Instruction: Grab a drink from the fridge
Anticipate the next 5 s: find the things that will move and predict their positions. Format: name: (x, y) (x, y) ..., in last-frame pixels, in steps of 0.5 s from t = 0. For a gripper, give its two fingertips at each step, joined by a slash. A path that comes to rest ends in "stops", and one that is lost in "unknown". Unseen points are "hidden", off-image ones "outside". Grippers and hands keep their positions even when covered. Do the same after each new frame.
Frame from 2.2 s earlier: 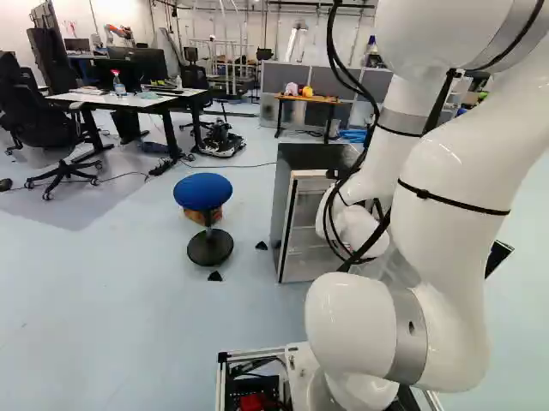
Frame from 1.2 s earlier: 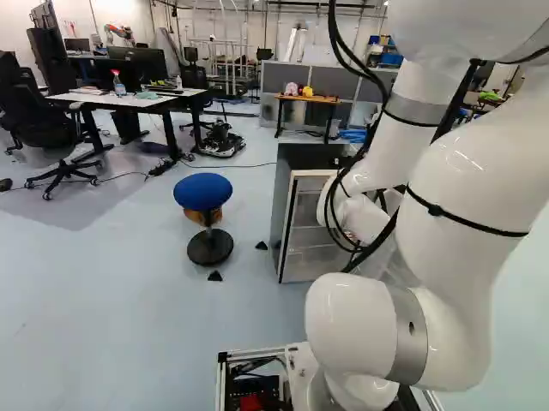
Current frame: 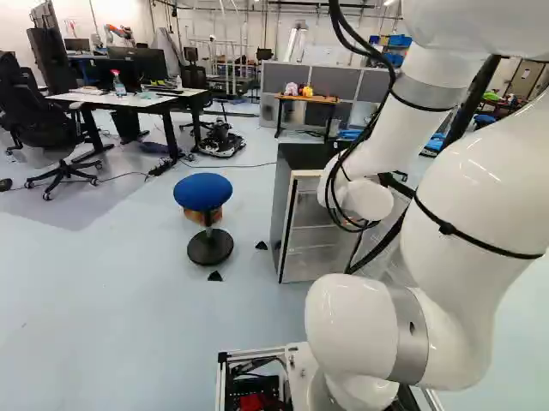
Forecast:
red drink can: hidden hidden hidden hidden (330, 158) (328, 156) (323, 153) (321, 151) (319, 150) stops
robot's right gripper: (327, 173)/(340, 174) (328, 169)/(341, 170) (330, 164)/(342, 166) (328, 158)/(341, 159) (325, 155)/(337, 157) (322, 152)/(333, 154) (318, 149)/(329, 150) (314, 144)/(325, 146) stops

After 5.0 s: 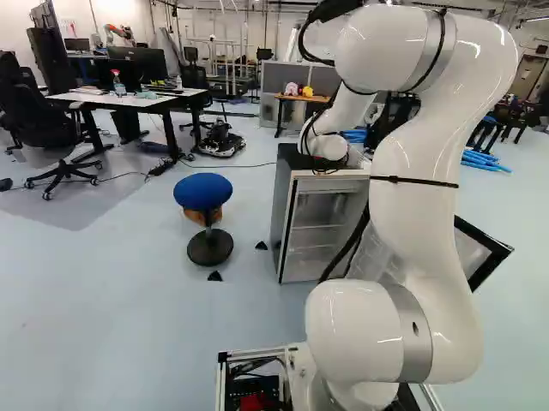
robot's right gripper: (311, 144)/(321, 146) (307, 144)/(324, 146) (304, 146)/(332, 150) (311, 147)/(341, 152) (320, 157)/(352, 164) (333, 160)/(367, 168) (348, 157)/(385, 166) (365, 156)/(403, 166) (379, 159)/(420, 173) (393, 161)/(435, 179) (404, 164)/(446, 186)

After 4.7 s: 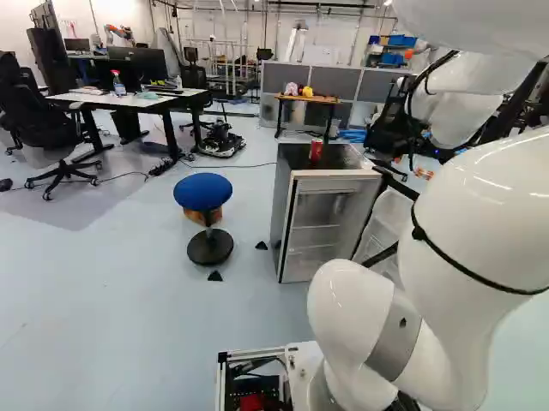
robot's right gripper: (398, 161)/(440, 181) (407, 167)/(449, 191) (418, 171)/(459, 197) (429, 172)/(470, 198) (434, 174)/(474, 200) (434, 181)/(472, 207) (434, 188)/(469, 214) (433, 194)/(466, 219) (428, 202)/(461, 227) (430, 206)/(463, 232) (433, 212)/(467, 241)

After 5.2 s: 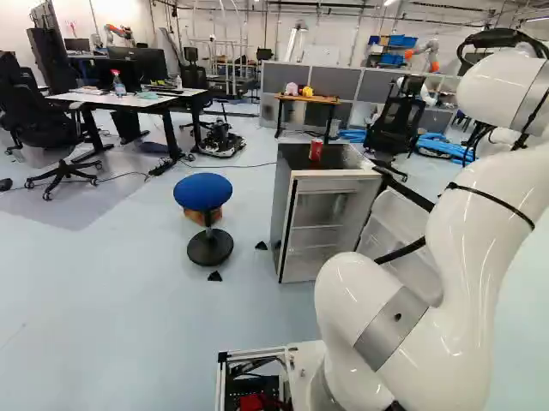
black mini fridge door: (416, 255) (409, 257) (402, 258) (393, 260) (382, 260) (372, 260) (362, 260) (353, 258) (345, 256) (338, 253) (334, 249)
robot's right gripper: (434, 215)/(469, 245) (435, 221)/(471, 254) (432, 227)/(469, 262) (424, 230)/(461, 265) (413, 230)/(450, 266) (400, 231)/(437, 266) (386, 232)/(423, 267) (373, 230)/(410, 263) (363, 227)/(399, 257) (353, 222)/(389, 248) (343, 216)/(379, 239)

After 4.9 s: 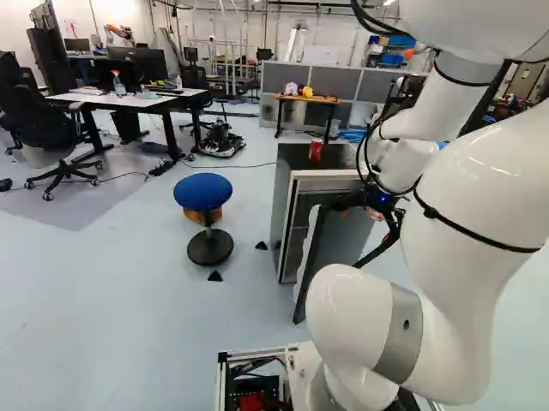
black mini fridge door: (335, 250) (333, 246) (332, 242) (331, 238) (331, 234) stops
robot's right gripper: (345, 218)/(381, 241) (335, 211)/(370, 231) (322, 205)/(358, 221) (314, 198)/(348, 211) (312, 193)/(345, 204) (311, 189)/(343, 198) (310, 188)/(342, 195) (310, 186)/(342, 194) (310, 191)/(344, 198) (312, 195)/(347, 203) (313, 187)/(348, 194)

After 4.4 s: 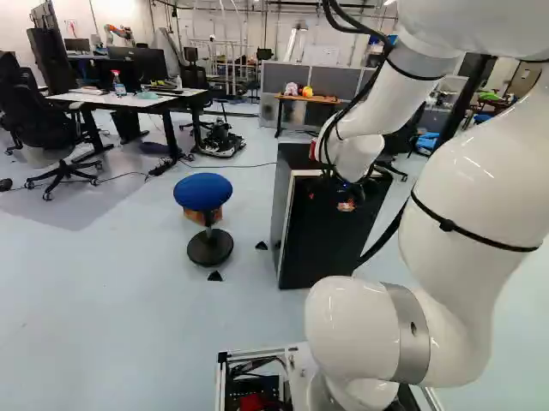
robot's right gripper: (312, 196)/(346, 204) (313, 189)/(348, 196) (314, 179)/(348, 185) (314, 167)/(348, 172) (310, 156)/(343, 159) (305, 153)/(337, 154) (302, 150)/(333, 151) (302, 152)/(331, 153) (302, 152)/(330, 155) (300, 153)/(327, 156) (299, 149)/(326, 152)

